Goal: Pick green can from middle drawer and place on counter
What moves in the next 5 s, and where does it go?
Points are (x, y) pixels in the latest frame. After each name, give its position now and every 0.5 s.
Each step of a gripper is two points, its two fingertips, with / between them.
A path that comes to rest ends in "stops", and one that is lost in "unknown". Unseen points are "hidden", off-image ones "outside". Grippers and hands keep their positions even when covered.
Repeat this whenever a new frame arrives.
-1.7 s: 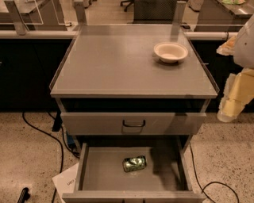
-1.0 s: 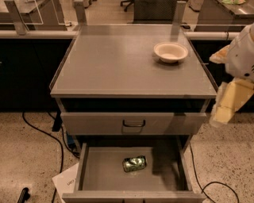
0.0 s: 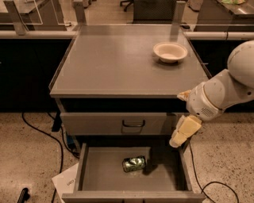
robot gripper: (173, 145)/(178, 96) (173, 145)/(179, 95) (168, 152)/(176, 103) (161, 161)/(170, 115) (154, 171)/(164, 128) (155, 171)/(165, 128) (151, 175)/(164, 133) (145, 177)/(159, 140) (143, 178)/(157, 142) (142, 181)/(158, 145) (138, 183)/(154, 148)

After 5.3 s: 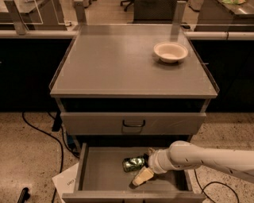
green can: (135, 164) (135, 164) (135, 164) (134, 164) (133, 164) (132, 166) (131, 171) (131, 173) (132, 174) (131, 173) (131, 167)
robot gripper: (135, 183)/(150, 149) (130, 183)/(144, 149) (127, 184)/(140, 150) (125, 185)/(138, 151) (124, 184)/(137, 152) (123, 182)/(134, 154) (123, 180)/(128, 161) (123, 182)/(127, 165) (124, 181)/(127, 166) (125, 176)/(127, 163) (125, 169)/(127, 156)

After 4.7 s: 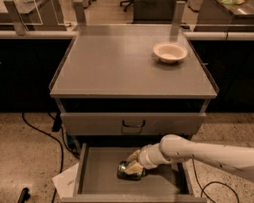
green can: (130, 171) (131, 166) (132, 162) (132, 160) (131, 150) (128, 136) (128, 125) (127, 117) (124, 98) (122, 75) (124, 63)
robot gripper: (125, 172)/(127, 160) (124, 167)/(127, 155) (125, 165)/(128, 151) (125, 163)/(128, 149) (122, 155)/(125, 139) (119, 142)/(121, 124) (117, 132)/(120, 113) (116, 125)/(118, 105) (112, 106)/(115, 85) (108, 83)/(112, 60) (110, 71)/(114, 49)

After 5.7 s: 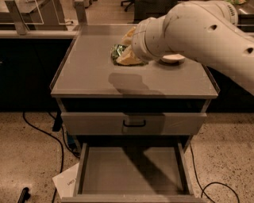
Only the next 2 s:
green can: (130, 56) (130, 63) (131, 69) (131, 69) (130, 71)
robot gripper: (117, 61)/(122, 42) (118, 68)/(122, 50) (120, 73)/(124, 56) (120, 73)/(125, 54) (120, 72)/(126, 48)

